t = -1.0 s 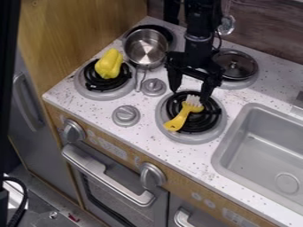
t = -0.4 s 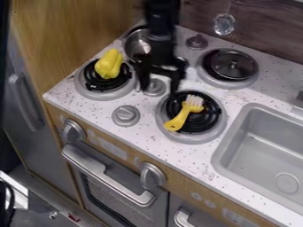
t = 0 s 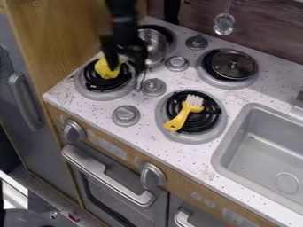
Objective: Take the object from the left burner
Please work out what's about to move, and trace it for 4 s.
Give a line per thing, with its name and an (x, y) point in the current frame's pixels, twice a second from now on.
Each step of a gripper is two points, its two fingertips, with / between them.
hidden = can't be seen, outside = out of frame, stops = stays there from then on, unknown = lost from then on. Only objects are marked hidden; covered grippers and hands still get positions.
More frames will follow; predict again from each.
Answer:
yellow toy bell pepper: (109, 64) (109, 64) (109, 64) (109, 64) (107, 64) (120, 61) (154, 58) (166, 68) (178, 77)
black robot gripper: (113, 70)/(139, 74) (98, 56)/(123, 62) (93, 62)/(119, 69) (94, 67)/(121, 72) (93, 75)/(120, 79) (104, 72)/(133, 76) (138, 65)/(166, 73) (150, 74)/(177, 82) (161, 83)/(188, 92)

